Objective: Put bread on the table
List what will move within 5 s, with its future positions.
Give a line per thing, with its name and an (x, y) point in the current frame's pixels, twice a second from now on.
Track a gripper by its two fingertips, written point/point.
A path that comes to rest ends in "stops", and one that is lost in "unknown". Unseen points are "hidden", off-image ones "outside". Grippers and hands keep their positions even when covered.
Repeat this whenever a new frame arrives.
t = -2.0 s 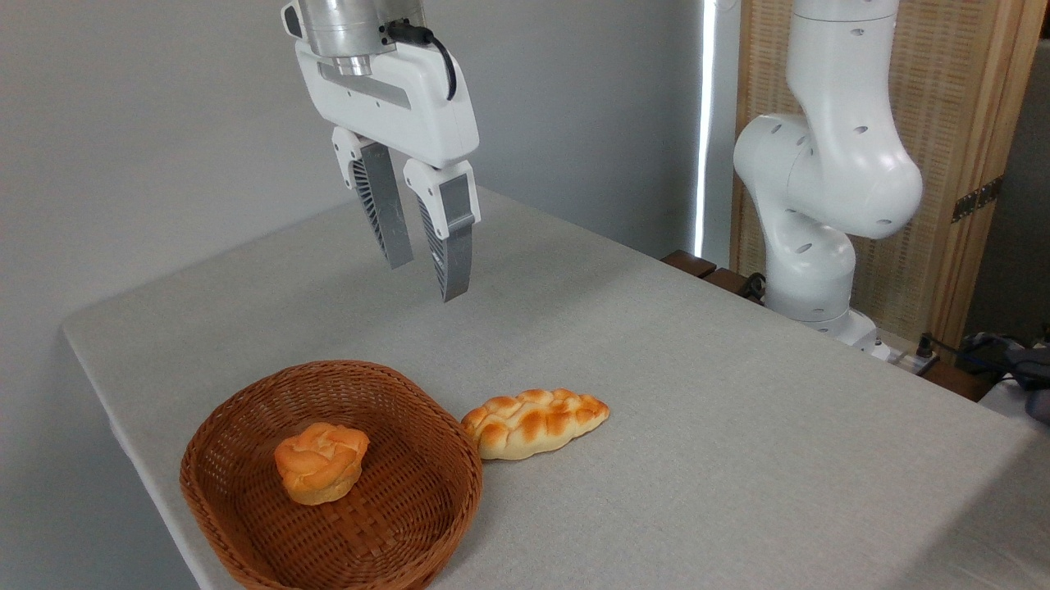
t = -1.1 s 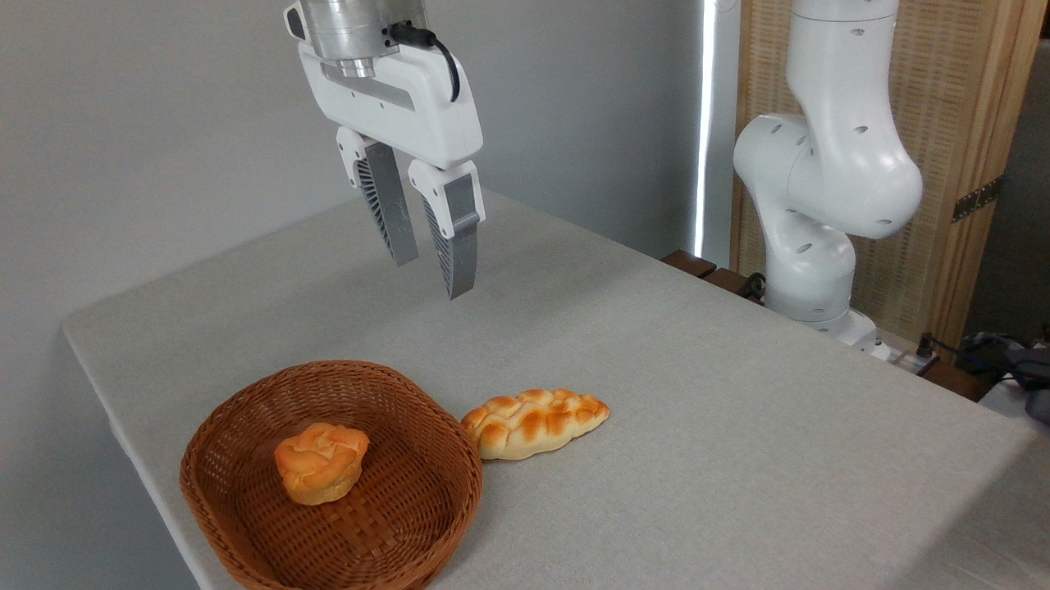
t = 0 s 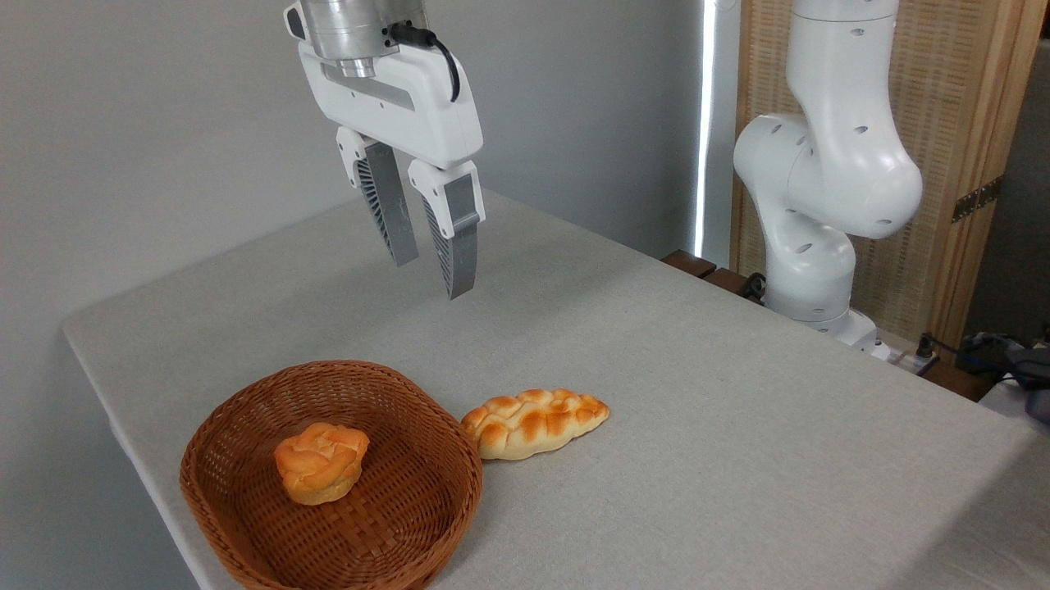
robot gripper: (407, 261)/(461, 295) (407, 261)/(461, 295) (407, 261)/(461, 295) (389, 274)/(440, 310) (367, 303)/(417, 341) (348, 352)/(395, 395) (335, 395)/(367, 444) (330, 408)/(359, 458) (325, 421)/(351, 471) (322, 433)/(344, 481) (325, 442)/(340, 477)

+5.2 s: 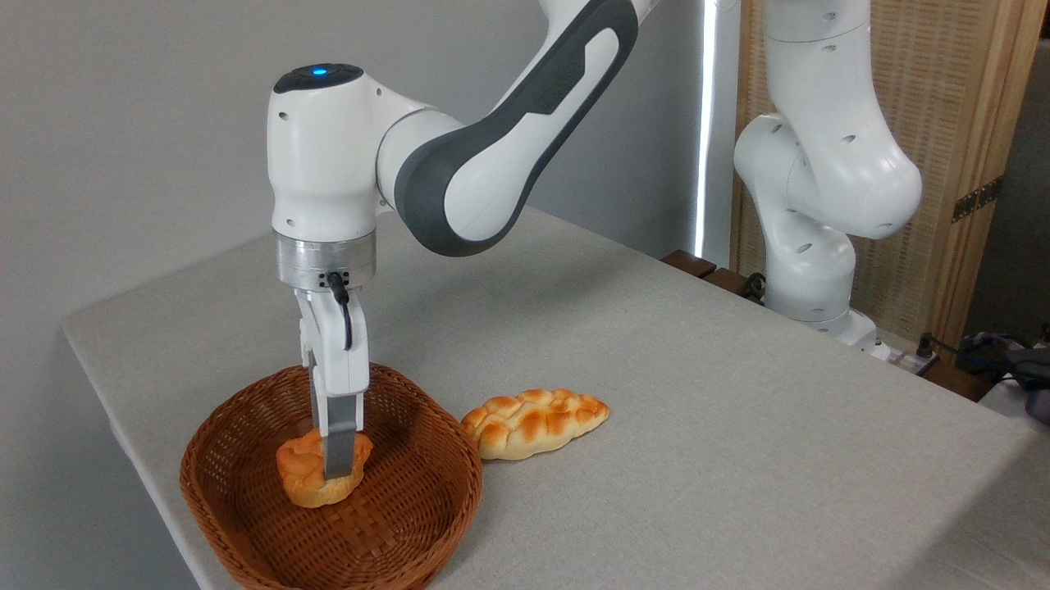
round orange bread roll: (323, 467) (323, 467) (313, 452) (373, 407) (434, 362) (466, 342) (476, 366) (489, 372) stops
robot gripper: (326, 446)/(338, 475) (326, 447)/(336, 472) (320, 429)/(330, 454) (376, 386)/(389, 408) (432, 342)/(449, 362) (463, 322)/(479, 343) (463, 313)/(483, 345) (456, 306)/(477, 343) (416, 280)/(452, 316) (392, 263)/(437, 298) (385, 255)/(433, 288)

